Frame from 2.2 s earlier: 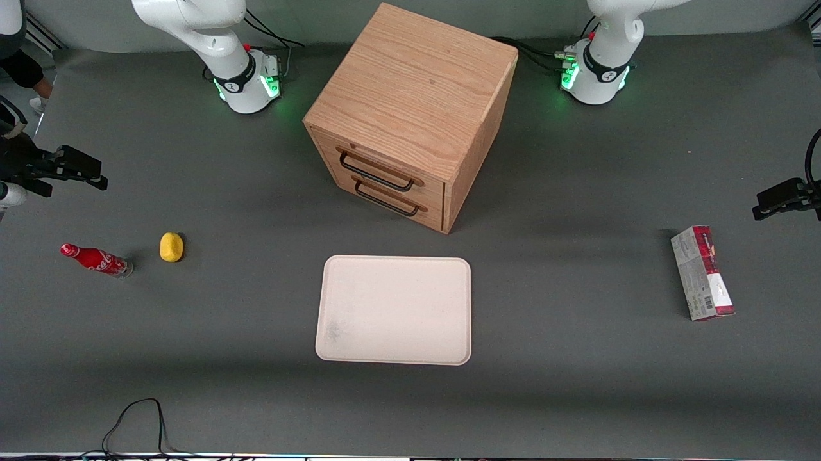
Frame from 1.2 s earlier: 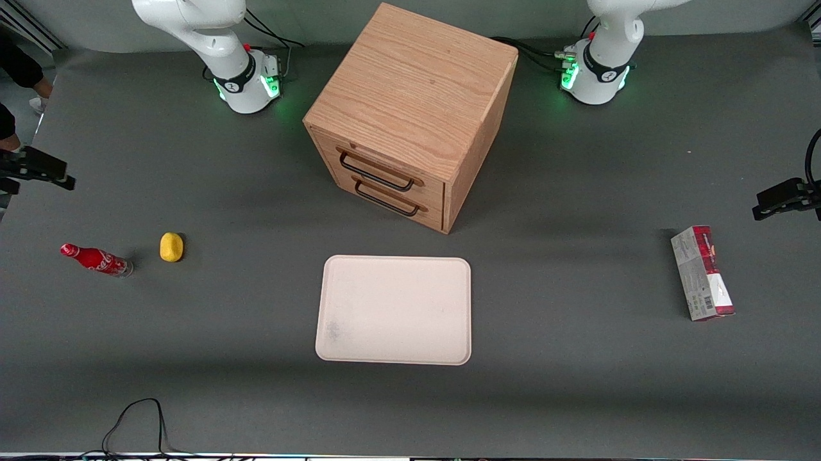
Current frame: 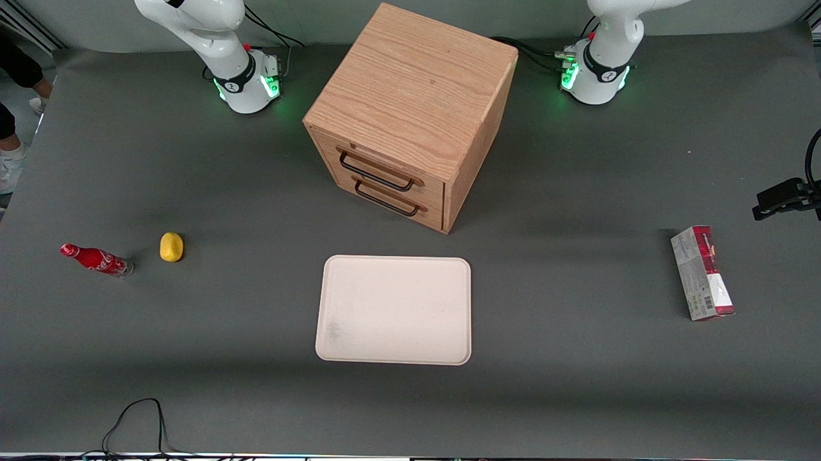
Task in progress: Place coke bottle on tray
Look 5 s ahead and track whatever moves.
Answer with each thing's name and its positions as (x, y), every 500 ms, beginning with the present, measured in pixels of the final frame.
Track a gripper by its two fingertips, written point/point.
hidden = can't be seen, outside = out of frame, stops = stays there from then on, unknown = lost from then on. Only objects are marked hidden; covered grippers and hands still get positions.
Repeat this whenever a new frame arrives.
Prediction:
red coke bottle: (99, 260) (99, 260) (99, 260) (99, 260) (99, 260) (98, 260) (88, 260) (40, 239) (6, 217) (68, 228) (211, 242)
gripper: outside outside/(20, 229) (21, 249)/(62, 242) (53, 259)/(90, 253) (60, 260)/(96, 254) (74, 256)/(91, 253) (65, 255)/(77, 252) outside outside (24, 216)/(45, 208) (199, 231)/(217, 223)

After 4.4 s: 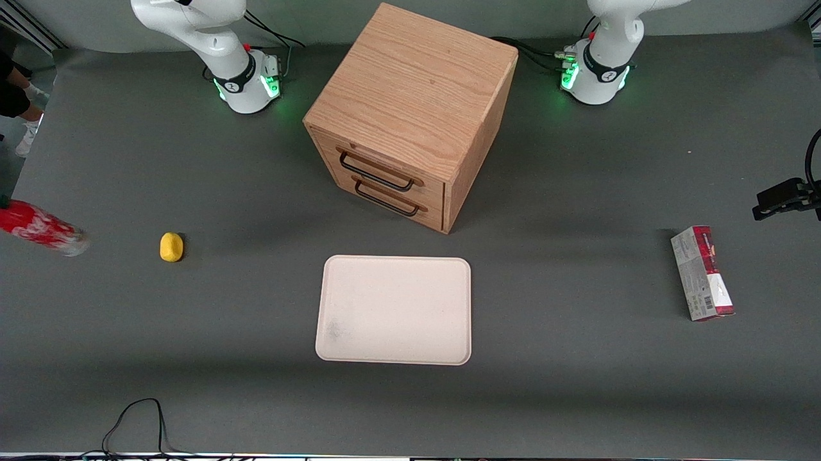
red coke bottle: (35, 225) (202, 237) (249, 260) (295, 283) (326, 305) (333, 314) stops
gripper: outside/(10, 204) (172, 226)/(191, 218) (266, 245)/(281, 236) (287, 272)/(301, 264) (314, 307)/(327, 299) (320, 313)/(332, 306) (313, 317)/(338, 303) (288, 304)/(328, 283) (229, 229)/(277, 208) (152, 190)/(206, 175) (82, 176)/(133, 170)

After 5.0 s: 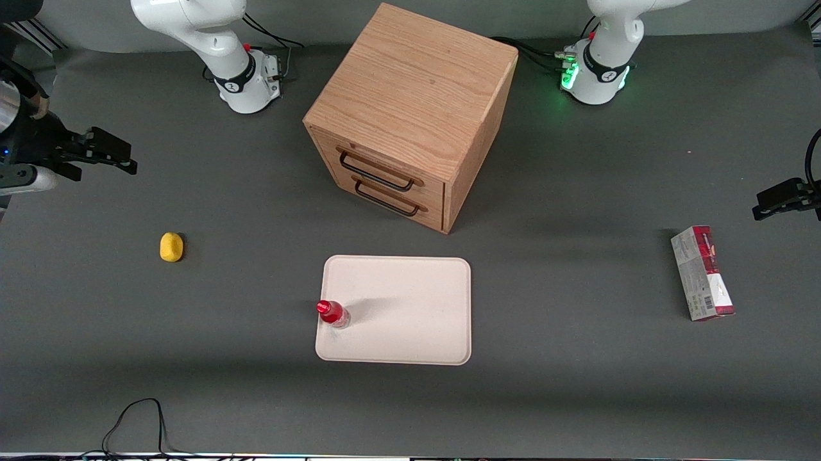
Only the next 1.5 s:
gripper: (85, 176)/(135, 170) (61, 180)/(109, 176) (52, 187)/(101, 183) (54, 189)/(104, 185)

